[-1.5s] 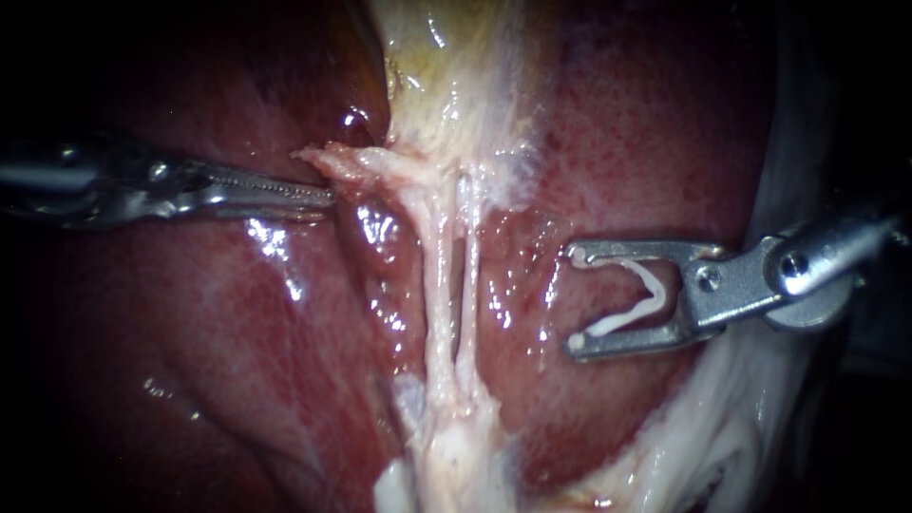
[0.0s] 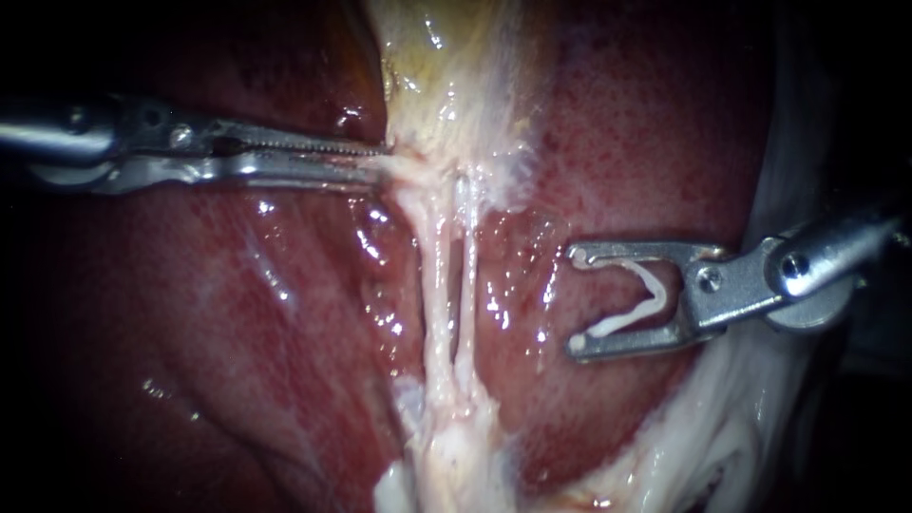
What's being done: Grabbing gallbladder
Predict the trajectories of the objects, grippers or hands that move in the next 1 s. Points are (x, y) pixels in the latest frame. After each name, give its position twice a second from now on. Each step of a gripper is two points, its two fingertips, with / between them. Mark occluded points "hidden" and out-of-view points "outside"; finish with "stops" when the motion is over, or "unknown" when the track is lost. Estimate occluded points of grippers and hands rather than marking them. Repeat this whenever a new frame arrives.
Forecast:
yellowish gallbladder: (455, 86) (447, 86) (431, 80)
left gripper: (392, 152)/(386, 182) (365, 150)/(362, 174) (324, 123)/(320, 143)

